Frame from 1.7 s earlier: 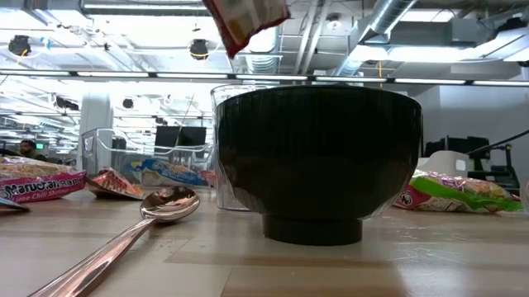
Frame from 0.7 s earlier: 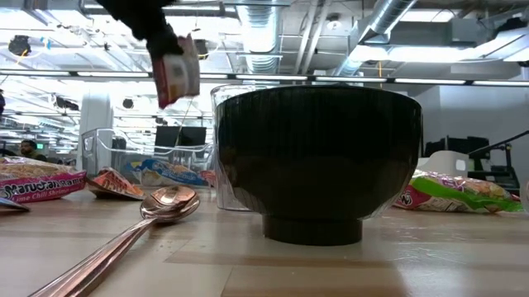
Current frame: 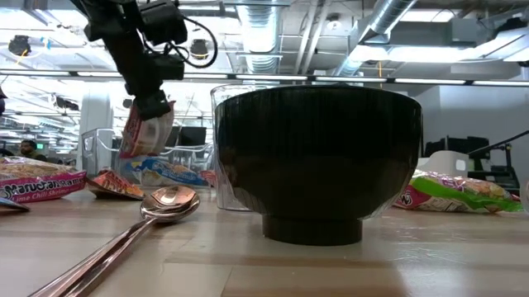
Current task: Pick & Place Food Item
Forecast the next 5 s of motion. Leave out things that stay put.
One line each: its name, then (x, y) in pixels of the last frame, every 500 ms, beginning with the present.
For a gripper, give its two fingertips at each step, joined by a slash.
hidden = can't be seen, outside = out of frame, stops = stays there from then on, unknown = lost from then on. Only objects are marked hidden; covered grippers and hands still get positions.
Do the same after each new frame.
red and white ramen packet: (148, 130) (134, 138) (121, 145) (107, 153) stops
robot's left gripper: (159, 114)/(159, 114) (142, 119)/(142, 119) (129, 119)/(136, 125) (148, 120)/(156, 125) (159, 121)/(153, 116) (22, 116)/outside outside outside outside outside outside

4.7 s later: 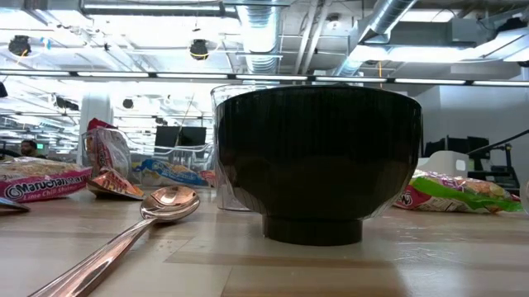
robot's left gripper: outside outside outside outside outside outside (1, 82)/(1, 82) (38, 31)/(38, 31) outside outside outside

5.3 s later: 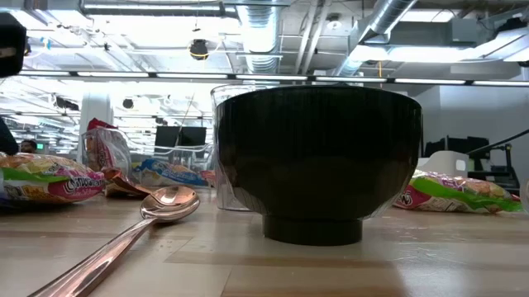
pink and green ramen packet: (43, 178) (43, 178) (43, 179) (43, 180) (48, 182) (61, 133) (119, 68) (158, 68) (172, 94) (177, 109) (171, 124)
robot's left gripper: (14, 143)/outside outside outside outside outside (22, 101)/(22, 101) outside (163, 33)/(163, 33) (181, 66)/(182, 66) (185, 81)/(185, 81) (174, 100)/(174, 100)

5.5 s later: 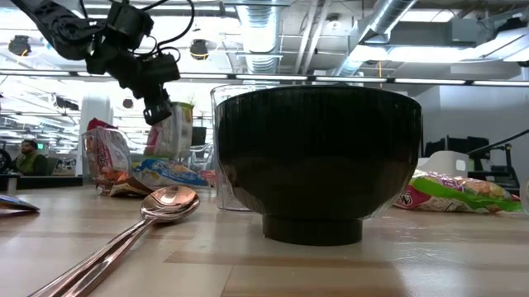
pink and green ramen packet: (169, 132) (165, 141) (166, 147) (175, 153) (179, 158) stops
robot's left gripper: (170, 104)/(170, 104) (168, 114)/(168, 114) (167, 124)/(167, 124) (176, 137)/(176, 137) (185, 134)/(186, 135) (176, 132)/(177, 132) (172, 148)/(172, 148) (172, 150)/(172, 150) (186, 124)/(186, 124) (196, 29)/(189, 23) outside

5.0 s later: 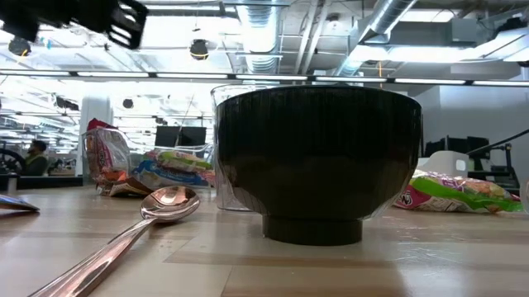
pastry in clear wrapper: (527, 196) (527, 196) (527, 196) (527, 196) (527, 196) (527, 196) (526, 195) (524, 192) (515, 135) (495, 41) (472, 8)
robot's right gripper: outside outside/(418, 5) outside outside outside outside outside outside outside (508, 2)/(474, 33) outside/(460, 15)

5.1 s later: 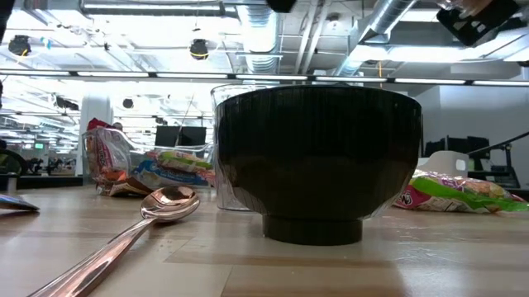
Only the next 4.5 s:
robot's right gripper: outside/(465, 12) outside/(465, 8) outside/(460, 4) outside outside outside outside outside outside outside

